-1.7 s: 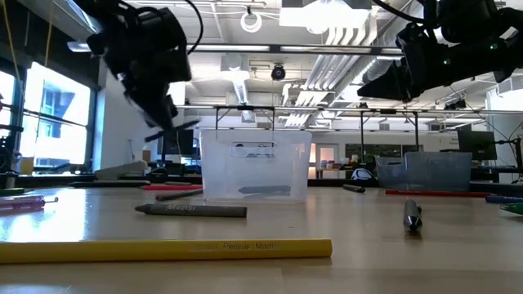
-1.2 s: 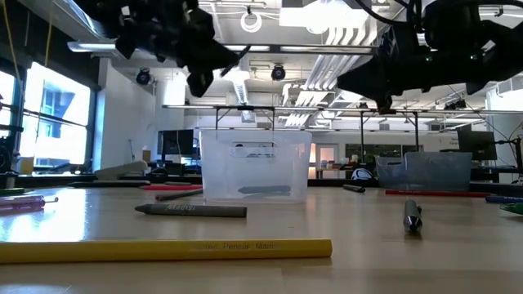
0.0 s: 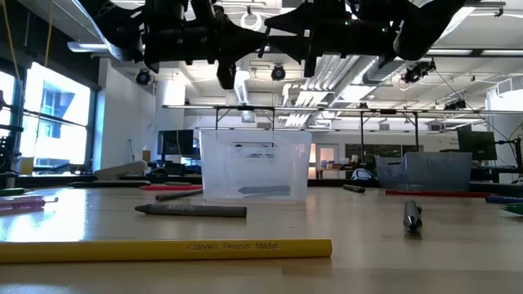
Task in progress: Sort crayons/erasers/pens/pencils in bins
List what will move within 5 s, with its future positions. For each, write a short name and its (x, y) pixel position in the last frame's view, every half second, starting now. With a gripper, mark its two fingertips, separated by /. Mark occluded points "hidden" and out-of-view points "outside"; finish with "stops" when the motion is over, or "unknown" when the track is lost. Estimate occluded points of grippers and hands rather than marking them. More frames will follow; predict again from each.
black pen: (265, 41) (274, 42) (282, 43) (328, 76) (393, 140) (399, 166) (397, 170) hidden hidden hidden hidden
robot's left gripper: (264, 39)/(264, 39) (271, 39)/(271, 39) (270, 41)/(269, 35) (261, 57)/(260, 51) (257, 69)/(257, 66) (257, 69)/(257, 66) (256, 70)/(256, 67) (256, 73)/(256, 71) (255, 83)/(255, 81) (249, 80)/(248, 79) (240, 76)/(240, 76)
robot's right gripper: (265, 23)/(266, 37) (265, 28)/(266, 33) (266, 31)/(266, 32) (311, 67)/(311, 67) (395, 142)/(396, 142) (397, 169)/(398, 169) (391, 170)/(396, 168) (371, 134)/(372, 134) (351, 115)/(351, 115) (362, 128)/(362, 128) (398, 153)/(399, 153)

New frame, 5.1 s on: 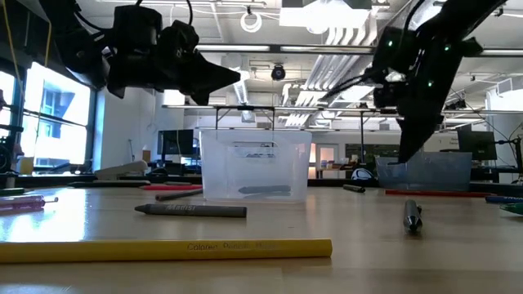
red colored pencil: (440, 194) (440, 194) (440, 193) (387, 150) (334, 118) (278, 130) (264, 149) hidden hidden hidden hidden
robot's left gripper: (240, 76)/(240, 76) (240, 76)/(240, 76) (239, 75)/(239, 75) (228, 74)/(228, 74) (228, 76)/(228, 76) (228, 76)/(228, 76) (228, 76)/(228, 76) (228, 76)/(228, 76) (227, 83)/(227, 83) (209, 105)/(209, 105) (152, 149)/(152, 149)
robot's right gripper: (401, 163)/(402, 163) (413, 196)/(414, 194) (416, 197)/(416, 197) (381, 157)/(381, 157) (310, 102)/(310, 102) (263, 119)/(263, 119) (258, 156)/(258, 156) (256, 148)/(258, 149) (254, 122)/(254, 122) (312, 92)/(312, 92) (342, 79)/(342, 79)

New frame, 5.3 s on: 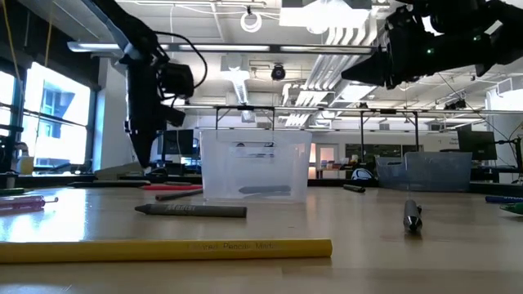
black crayon: (109, 185) (109, 185) (115, 178) (146, 143) (177, 109) (244, 89) (261, 154) (253, 170) (263, 185) stops
robot's left gripper: (144, 164)/(145, 165) (140, 181)/(143, 182) (140, 187)/(140, 187) (157, 156)/(157, 156) (200, 100)/(200, 99) (262, 80)/(263, 79) (281, 126)/(281, 126) (277, 143)/(278, 142) (271, 128)/(276, 124) (248, 92)/(249, 92) (194, 124)/(194, 124)

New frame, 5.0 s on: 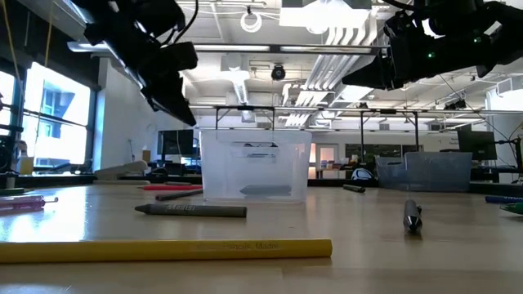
pinkish-red colored pencil: (176, 188) (176, 188) (175, 188) (174, 188) (173, 181) (197, 161) (222, 185) (222, 185) (221, 185) (213, 186) (197, 186)
dark gray crayon: (178, 184) (178, 184) (178, 184) (178, 184) (178, 184) (178, 184) (178, 184) (178, 184) (178, 184) (169, 184) (142, 185)
robot's left gripper: (194, 124)/(194, 124) (163, 152)/(163, 152) (155, 186)/(155, 186) (149, 192)/(149, 192) (151, 177)/(151, 177) (178, 134)/(178, 134) (192, 126)/(192, 126) (206, 157)/(206, 157) (210, 177)/(210, 177) (198, 182)/(198, 182) (187, 181)/(187, 181)

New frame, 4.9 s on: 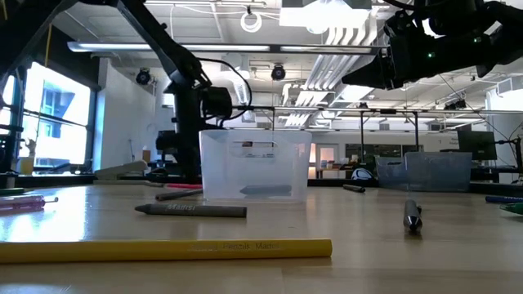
pinkish-red colored pencil: (199, 186) (190, 186) (190, 186) (190, 186) (190, 186) (190, 186) (189, 180) (201, 145) (240, 120) (267, 132) (260, 143)
dark gray crayon: (154, 185) (109, 186) (68, 186) (39, 187) stops
robot's left gripper: (191, 180)/(191, 180) (180, 159)/(180, 159) (154, 175)/(150, 176) (153, 181)/(149, 182) (156, 183)/(153, 184) (157, 188)/(155, 189) (154, 178)/(154, 178) (165, 143)/(165, 143) (207, 116)/(207, 116) (241, 132)/(241, 132) (242, 134)/(242, 134)

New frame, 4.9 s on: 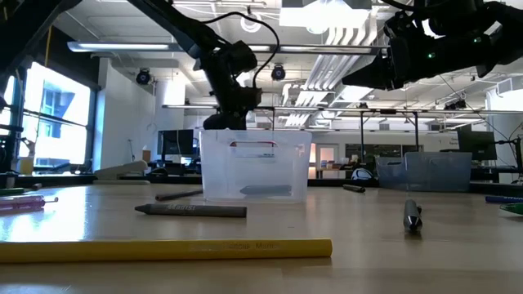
robot's left gripper: (242, 134)/(242, 134) (241, 139)/(241, 139) (246, 140)/(244, 142) (247, 130)/(245, 133) (251, 117)/(251, 117) (238, 125)/(238, 125) (229, 117)/(229, 117) (220, 100)/(220, 100) stops
robot's right gripper: (342, 81)/(342, 81) (342, 81)/(342, 81) (342, 81)/(342, 81) (342, 81)/(342, 81) (342, 83)/(342, 83) (342, 84)/(342, 84) (342, 83)/(342, 83) (342, 84)/(342, 84) (360, 99)/(362, 101) (400, 142)/(410, 144) (420, 148)/(432, 149)

